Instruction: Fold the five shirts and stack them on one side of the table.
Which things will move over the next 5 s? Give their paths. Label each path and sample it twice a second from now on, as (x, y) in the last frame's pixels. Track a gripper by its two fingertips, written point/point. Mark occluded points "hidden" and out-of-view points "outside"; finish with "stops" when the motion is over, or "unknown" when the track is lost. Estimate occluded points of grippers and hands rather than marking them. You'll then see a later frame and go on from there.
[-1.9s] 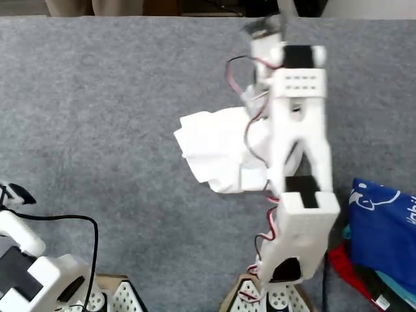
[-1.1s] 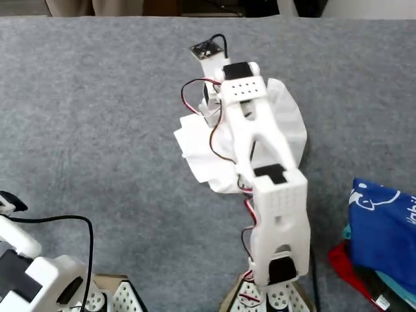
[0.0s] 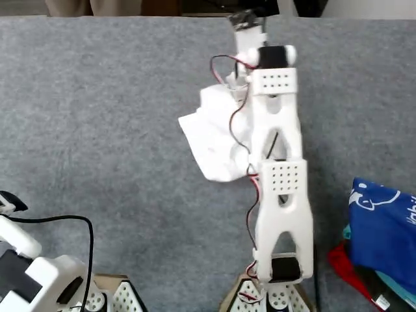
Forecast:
white printed T-shirt: (242, 131) (272, 127) (284, 130) (284, 130) (284, 130) (279, 129) (253, 124) (228, 119) (214, 119) (206, 120) (203, 118)
left gripper: (28, 209)/(23, 211) (111, 159)/(99, 164) (188, 127)/(172, 135) (204, 103)/(182, 121) (201, 108)/(187, 122) (191, 117)/(187, 120) (159, 104)/(156, 106) (127, 90)/(124, 93) (112, 99)/(109, 102) (104, 113)/(101, 115) (94, 117)/(91, 120)
right gripper: (249, 101)/(254, 98) (323, 106)/(328, 106) (346, 131)/(352, 131) (345, 131)/(351, 131) (345, 131)/(351, 131) (346, 130)/(352, 130) (349, 121)/(359, 121) (352, 112)/(366, 112) (303, 114)/(317, 112) (265, 118)/(276, 115) (317, 115)/(329, 116)

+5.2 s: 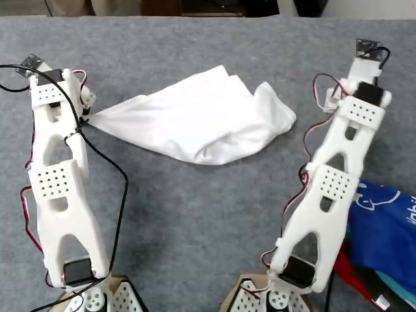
white printed T-shirt: (200, 117) (200, 117) (205, 117) (211, 118) (216, 118) stops
left gripper: (88, 118)/(84, 120) (88, 116)/(84, 119) (83, 118)/(80, 120) (81, 119)/(78, 121) (82, 119)/(79, 121) (82, 119)/(79, 121) (82, 119)/(79, 121) (86, 118)/(83, 120) (113, 102)/(102, 110) (144, 80)/(125, 96) (136, 82)/(123, 93)
right gripper: (337, 113)/(352, 114) (265, 98)/(284, 97) (268, 107)/(279, 104) (293, 104)/(304, 103) (297, 89)/(313, 89) (280, 91)/(295, 91) (283, 91)/(294, 91) (290, 82)/(295, 82) (293, 75)/(298, 75) stops

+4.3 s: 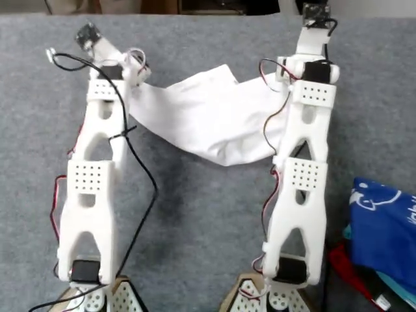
white printed T-shirt: (218, 115) (217, 116) (216, 116) (218, 115) (230, 107) (234, 110) (233, 116) (223, 122) (208, 130) (194, 140) (190, 141)
left gripper: (147, 79)/(126, 97) (139, 81)/(124, 94) (131, 83)/(122, 91) (120, 81)/(116, 84) (98, 59)/(94, 62) (127, 72)/(115, 82) (161, 99)/(151, 108) (156, 121)/(151, 124) (139, 143)/(134, 145) (123, 166)/(118, 167) (128, 132)/(112, 141)
right gripper: (293, 75)/(298, 75) (293, 77)/(297, 77) (292, 78)/(297, 78) (291, 72)/(295, 72) (285, 31)/(290, 30) (287, 41)/(292, 40) (285, 73)/(290, 72) (279, 82)/(283, 81) (274, 81)/(278, 80) (269, 81)/(274, 79) (267, 80)/(272, 79)

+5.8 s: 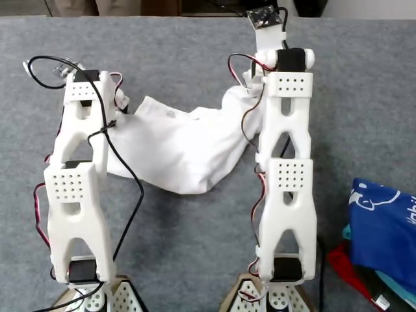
white printed T-shirt: (187, 142) (187, 141) (186, 139) (182, 118) (164, 88) (201, 112) (208, 140) (203, 166) (178, 140) (159, 118) (159, 121)
left gripper: (126, 114)/(106, 127) (120, 118)/(106, 127) (105, 118)/(101, 121) (81, 87)/(77, 90) (37, 44)/(33, 48) (7, 78)/(4, 83) (2, 101)/(0, 105) (3, 118)/(0, 121) (17, 86)/(13, 89) (35, 55)/(30, 59) (54, 57)/(49, 61)
right gripper: (266, 80)/(270, 79) (266, 80)/(270, 79) (266, 76)/(270, 75) (265, 57)/(270, 55) (266, 34)/(273, 31) (369, 34)/(381, 32) (384, 45)/(397, 44) (371, 58)/(383, 58) (302, 27)/(311, 26) (246, 3)/(252, 1) (237, 7)/(243, 4)

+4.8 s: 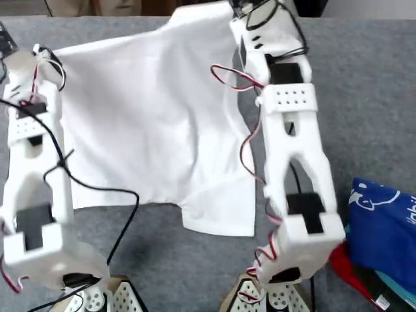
white printed T-shirt: (157, 120) (161, 124) (163, 146) (164, 161) (164, 166) stops
left gripper: (44, 49)/(40, 52) (68, 70)/(63, 73) (75, 112)/(70, 114) (77, 159)/(72, 161) (76, 173)/(71, 175) (77, 179)/(72, 181) (78, 185)/(72, 186) (80, 190)/(64, 192) (73, 175)/(54, 179) (69, 161)/(47, 167) (77, 151)/(56, 157)
right gripper: (235, 5)/(241, 2) (239, 10)/(245, 7) (245, 58)/(251, 55) (250, 128)/(254, 124) (250, 175)/(255, 172) (251, 194)/(255, 190) (250, 195)/(257, 189) (250, 189)/(265, 174) (251, 169)/(267, 155) (250, 151)/(267, 137) (243, 140)/(259, 128)

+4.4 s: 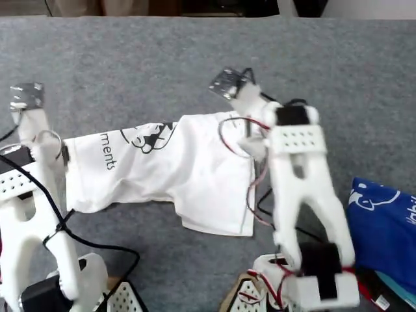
white printed T-shirt: (165, 170) (167, 167) (168, 165) (167, 162) (165, 161) (165, 161) (160, 161) (156, 161) stops
left gripper: (67, 163)/(45, 169) (75, 153)/(54, 159) (83, 143)/(63, 149) (87, 126)/(67, 133) (87, 122)/(67, 131) (91, 156)/(71, 161) (80, 167)/(61, 171) (77, 154)/(58, 159) (84, 137)/(65, 142) (89, 122)/(70, 128) (81, 118)/(62, 125)
right gripper: (252, 153)/(269, 139) (245, 142)/(260, 130) (238, 131)/(252, 121) (234, 120)/(248, 109) (236, 121)/(252, 110) (240, 145)/(256, 133) (241, 161)/(257, 150) (235, 160)/(251, 149) (225, 151)/(241, 139) (219, 143)/(236, 131) (214, 138)/(230, 123)

